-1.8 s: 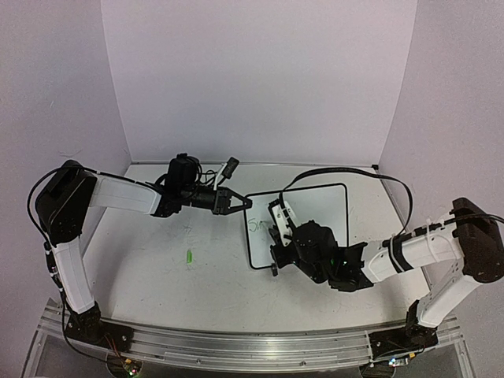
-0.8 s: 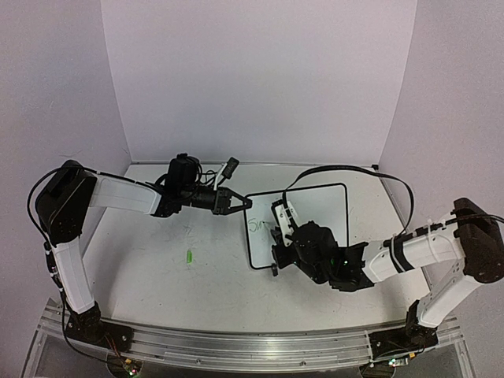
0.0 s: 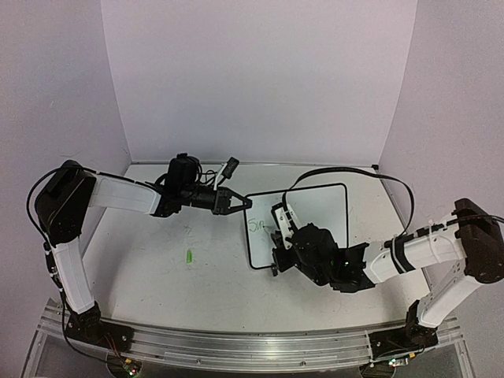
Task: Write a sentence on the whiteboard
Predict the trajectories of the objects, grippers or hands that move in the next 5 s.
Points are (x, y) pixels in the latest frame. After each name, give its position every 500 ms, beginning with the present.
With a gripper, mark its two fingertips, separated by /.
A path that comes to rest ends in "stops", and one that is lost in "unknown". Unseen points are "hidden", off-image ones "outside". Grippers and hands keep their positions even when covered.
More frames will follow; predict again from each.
white marker with green tip: (275, 235) (275, 236) (285, 230) (281, 226) (284, 233) (287, 232) (280, 232) stops
right gripper: (271, 235)/(276, 230) (271, 235)/(276, 231) (281, 229)/(286, 224) (277, 224)/(282, 220) (280, 232)/(285, 228) (283, 232)/(287, 228) (276, 231)/(280, 226) stops

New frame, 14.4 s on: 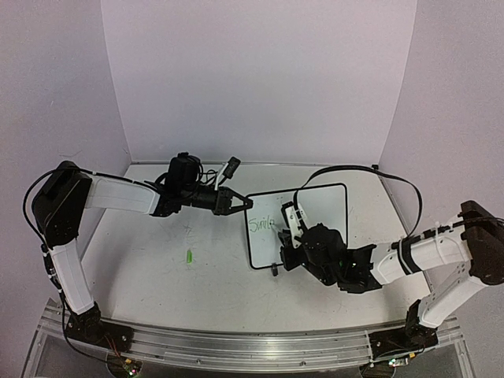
white marker with green tip: (282, 235) (284, 237) (287, 236) (293, 232) (291, 238) (291, 238) (290, 238) (289, 237) (288, 237) (287, 236) (290, 232)
right gripper: (278, 233)/(283, 229) (280, 236)/(285, 232) (283, 236)/(288, 232) (289, 231)/(293, 227) (287, 238)/(291, 233) (287, 237)/(291, 233) (287, 237)/(291, 233) (286, 236)/(290, 232) (284, 235)/(289, 231) (283, 235)/(288, 231) (286, 232)/(290, 227)

